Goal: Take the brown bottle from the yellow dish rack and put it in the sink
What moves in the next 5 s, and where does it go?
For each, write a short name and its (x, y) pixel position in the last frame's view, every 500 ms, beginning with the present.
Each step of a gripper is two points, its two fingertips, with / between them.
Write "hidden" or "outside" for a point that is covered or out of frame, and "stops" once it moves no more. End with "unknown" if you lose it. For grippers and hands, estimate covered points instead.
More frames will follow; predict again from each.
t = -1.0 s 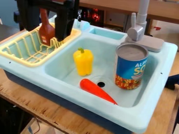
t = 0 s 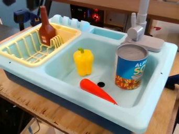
brown bottle: (46, 30) (46, 30) (46, 30) (46, 30) (39, 27) (53, 29) (67, 31) (75, 44) (72, 58) (69, 65) (65, 70)
black robot gripper: (9, 5)/(33, 10) (22, 9)/(43, 15) (32, 14)/(50, 18) (37, 16)/(47, 18) (32, 16)/(41, 19) (46, 12)/(56, 15) (60, 8)/(72, 11) (69, 24)/(80, 27) (67, 39)/(78, 43) (63, 47)/(74, 51) (59, 55)/(68, 58)

